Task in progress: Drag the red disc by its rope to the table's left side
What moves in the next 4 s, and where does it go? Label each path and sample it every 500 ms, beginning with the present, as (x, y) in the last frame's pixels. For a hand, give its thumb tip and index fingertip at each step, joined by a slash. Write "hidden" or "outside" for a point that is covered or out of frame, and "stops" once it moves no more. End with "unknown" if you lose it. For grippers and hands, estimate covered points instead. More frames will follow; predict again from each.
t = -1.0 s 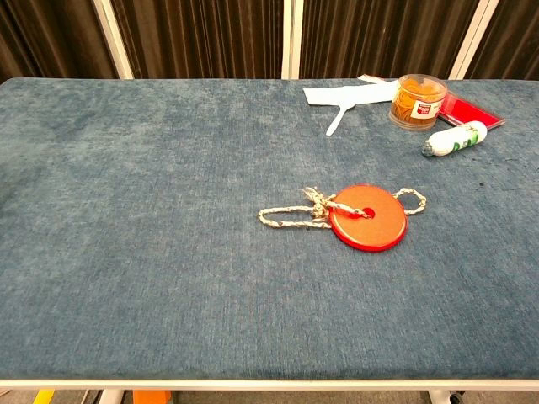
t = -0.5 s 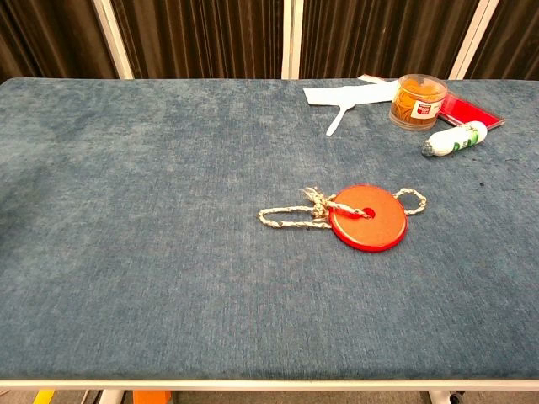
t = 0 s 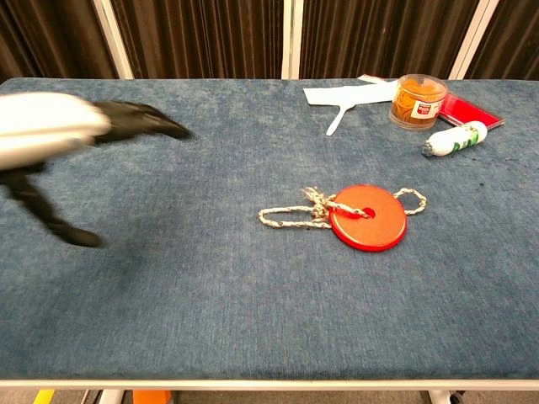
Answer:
red disc with rope: (367, 217) (367, 217) (367, 217) (328, 226) (296, 233) (218, 217) (96, 175) (61, 170) (61, 170)
five-fingered robot hand: (100, 242)/(190, 136) (207, 271)/(300, 192) (219, 272)/(302, 205) (212, 260)/(293, 199) (174, 198)/(201, 168) (114, 132)/(109, 106) outside outside (25, 112)/(51, 88)

